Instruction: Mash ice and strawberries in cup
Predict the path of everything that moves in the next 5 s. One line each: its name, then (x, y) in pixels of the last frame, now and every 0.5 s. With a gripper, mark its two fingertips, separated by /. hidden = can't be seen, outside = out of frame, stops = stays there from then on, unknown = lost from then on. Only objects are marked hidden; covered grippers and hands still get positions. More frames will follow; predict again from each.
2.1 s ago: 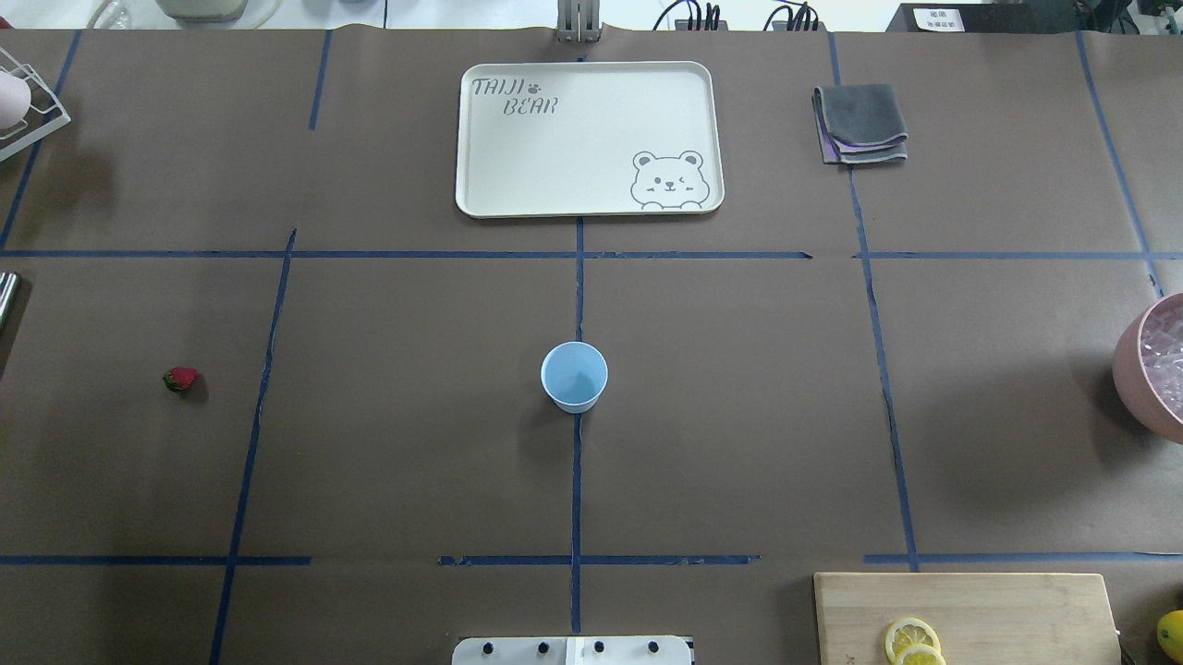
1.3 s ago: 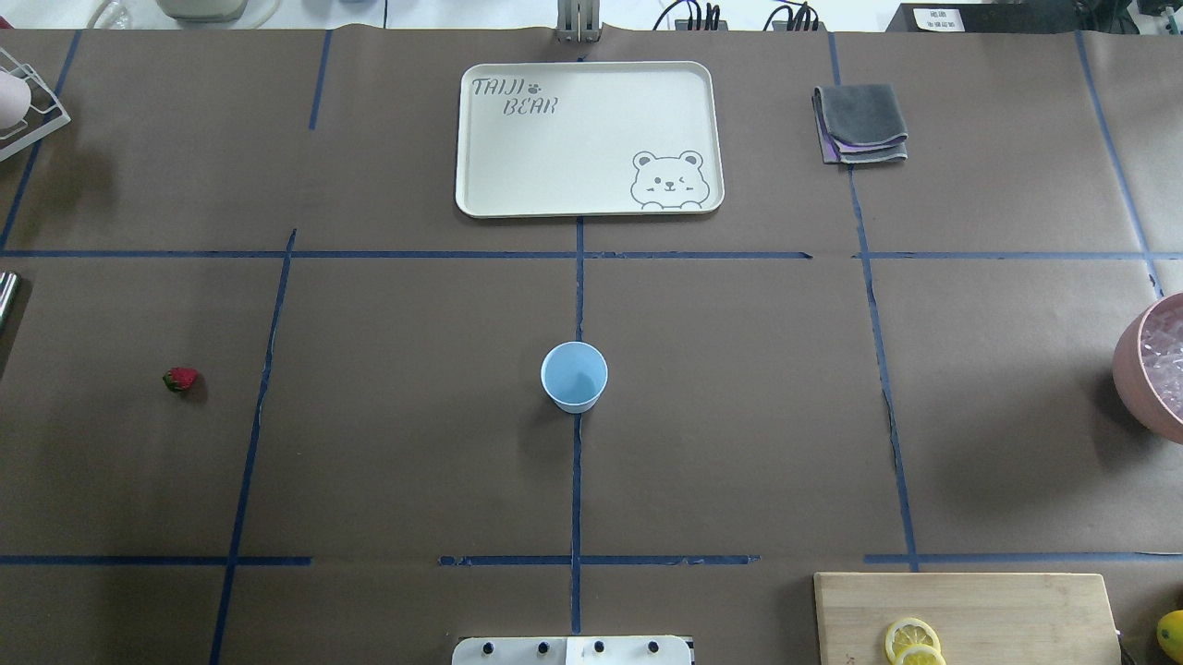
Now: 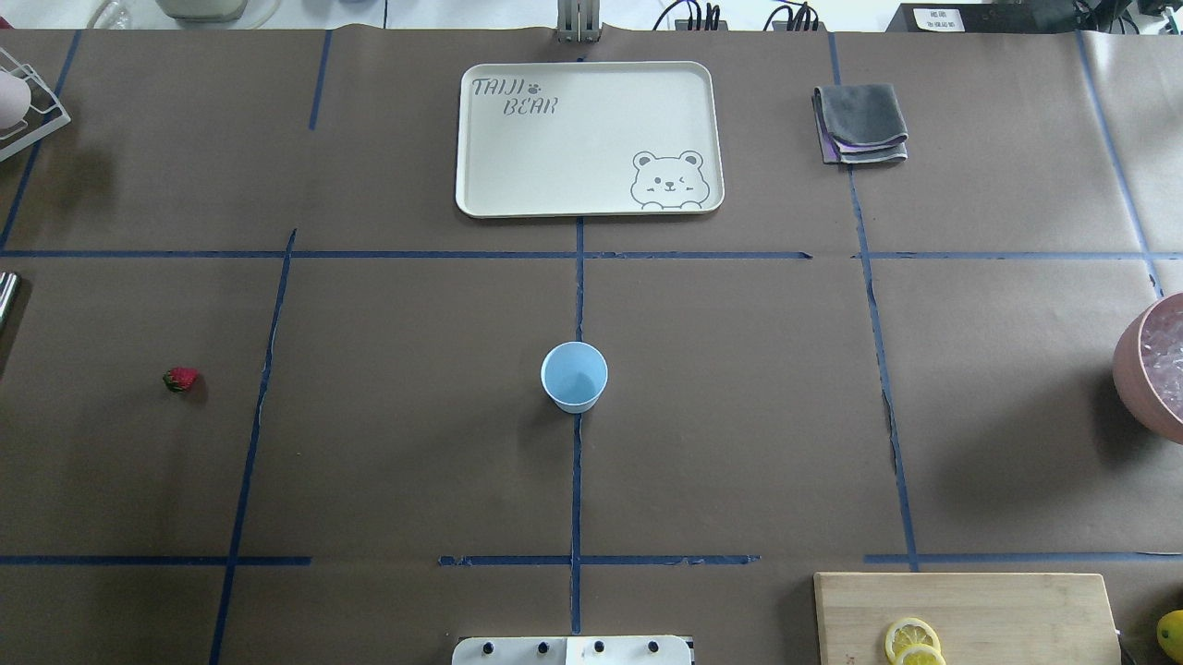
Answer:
robot's right gripper: outside outside outside outside outside (1175, 387)/outside (1175, 388)/outside (1178, 390)/outside (1180, 389)/outside outside outside

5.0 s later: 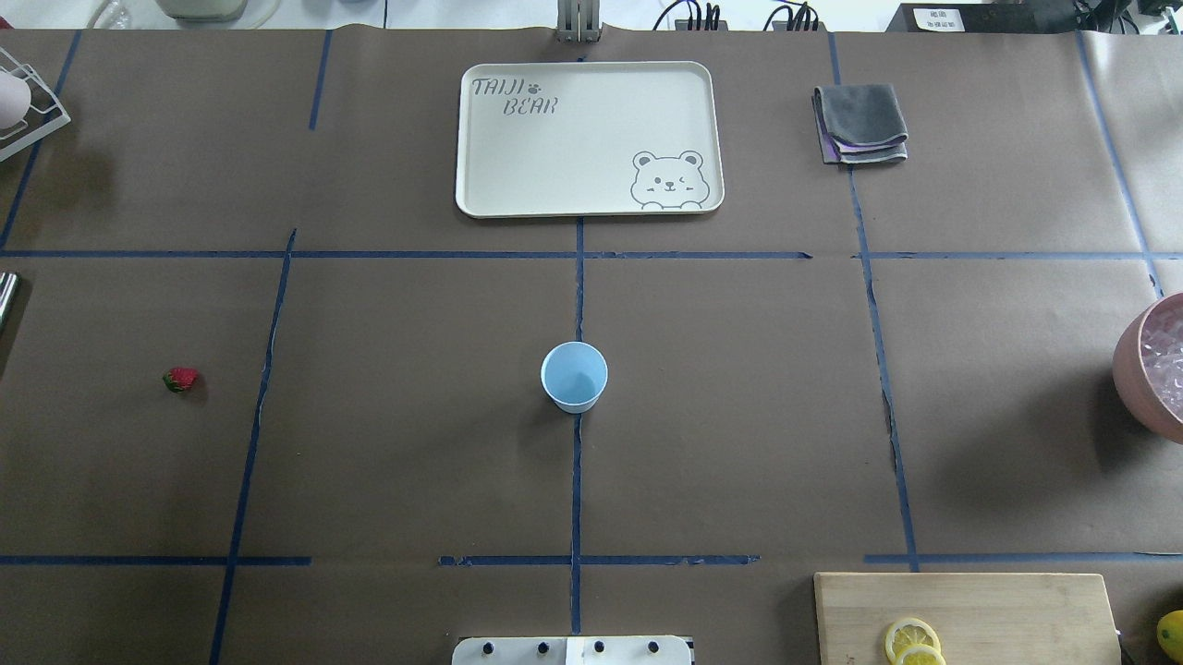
clear ice cube: hidden (1102, 281) (891, 241) (678, 270) (583, 317) (564, 338) (568, 351) (571, 364) (581, 387) stops
robot's right gripper: outside (1110, 292)/(1131, 290) (860, 231)/(882, 232) (657, 272)/(680, 273) (556, 326)/(578, 328) (553, 346)/(574, 347) (557, 360)/(579, 362) (551, 365)/(581, 367) (535, 349)/(610, 356) (672, 278)/(755, 283) (905, 264)/(988, 251)

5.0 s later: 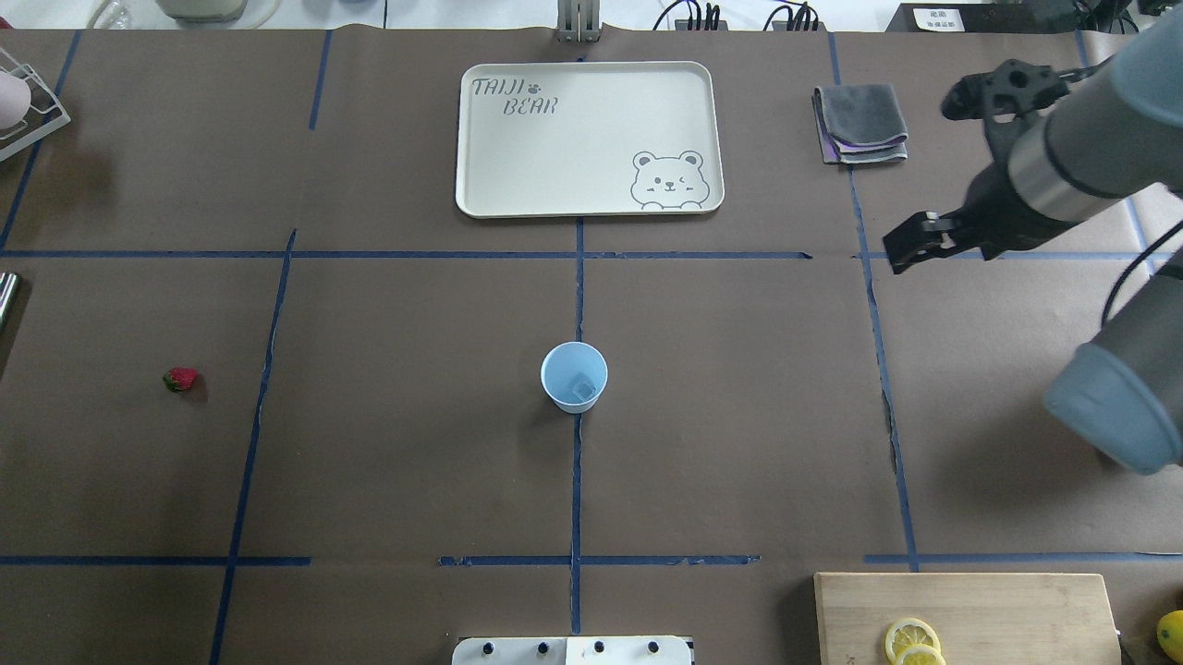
robot's right gripper: (894, 264)/(977, 252) (1128, 277)/outside outside outside outside outside stops

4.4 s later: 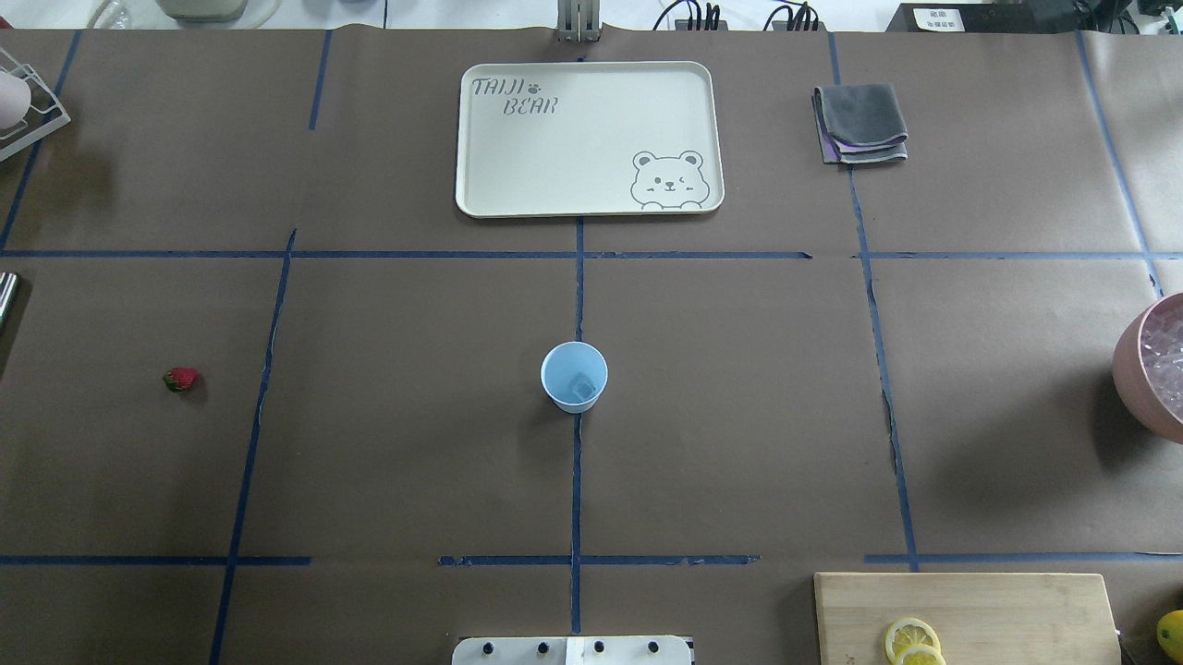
clear ice cube: hidden hidden hidden hidden hidden hidden (1074, 232) (832, 269) (665, 359) (603, 385) (585, 386)
robot's right gripper: outside outside outside outside outside outside (1072, 241)/(1090, 237) (813, 269)/(832, 269) (650, 363)/(670, 363) (592, 386)/(612, 386) (576, 383)/(596, 382)

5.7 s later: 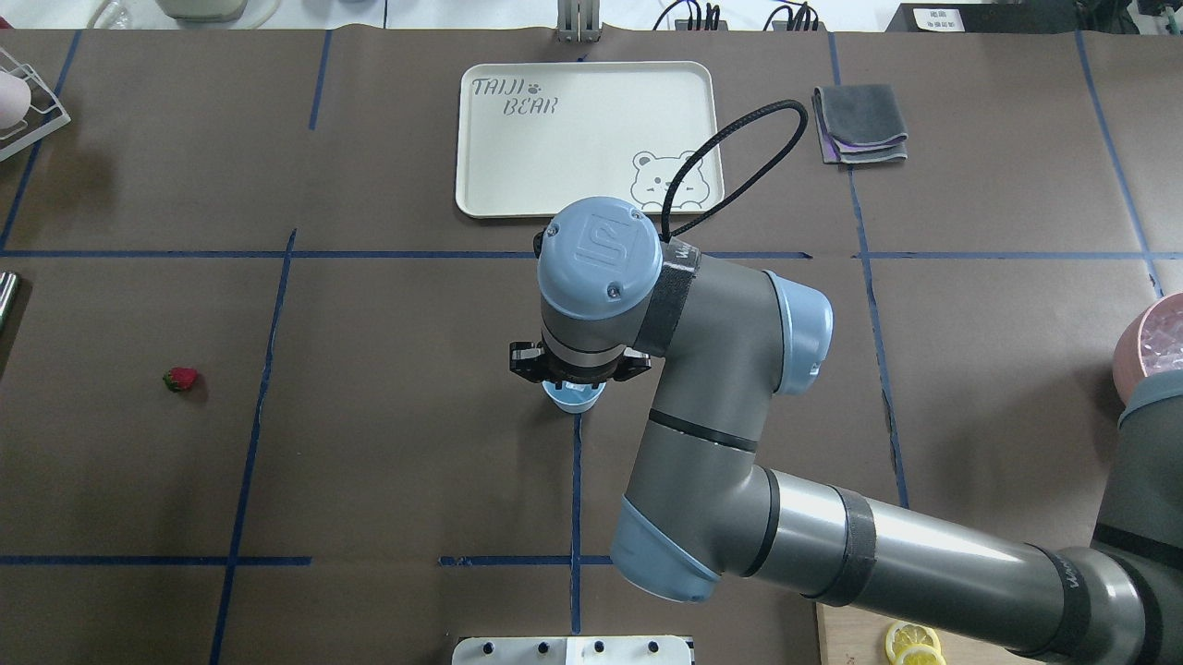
robot's right gripper: (561, 380)/(591, 380) (539, 375)/(616, 374) (648, 327)/(728, 330) (889, 281)/(975, 286) (1104, 290)/outside (1168, 321)/outside (1173, 339)/outside (1174, 354)/outside (1173, 352)/outside (1177, 350)/outside (1178, 338)/outside

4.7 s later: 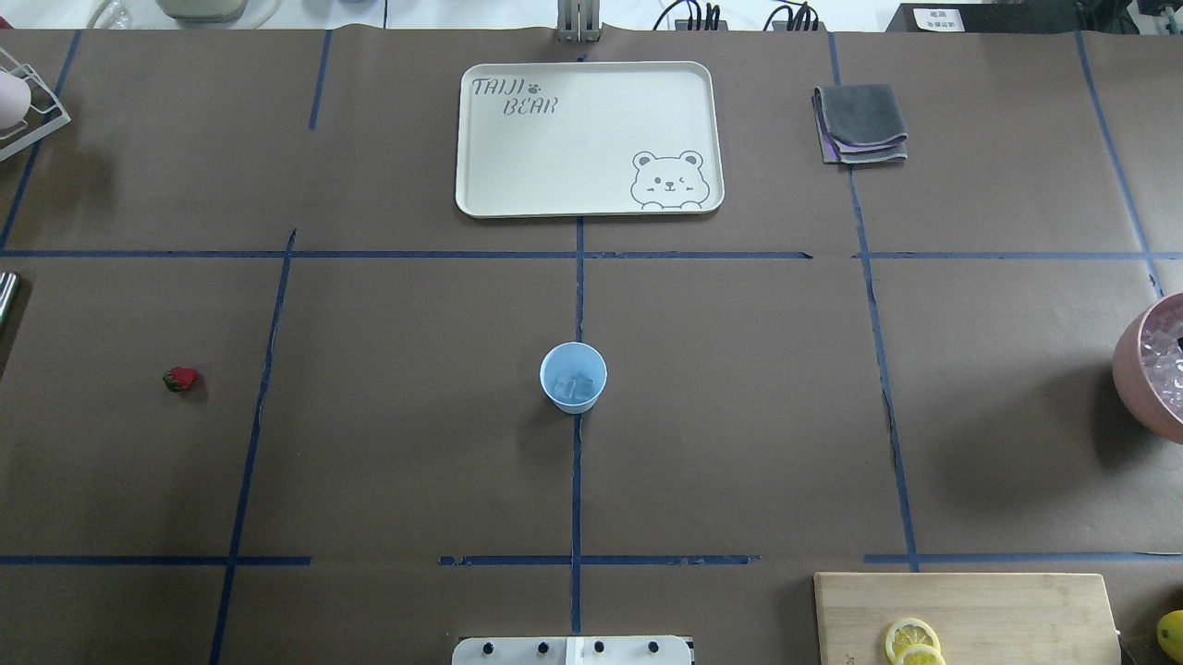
clear ice cube: hidden hidden (1131, 259) (921, 257) (701, 306) (627, 338) (602, 361) (578, 384) stops
robot's left gripper: outside outside outside outside outside outside outside outside outside (30, 316)/(98, 318) (99, 352)/(166, 357)
robot's right gripper: (1181, 347)/outside (1175, 329)/outside (1145, 270)/(1162, 267) (909, 245)/(928, 243) (671, 305)/(690, 304) (579, 344)/(597, 344) (563, 364)/(581, 364) (538, 360)/(604, 359) (565, 334)/(646, 335) (677, 279)/(758, 275) (850, 221)/(929, 207)

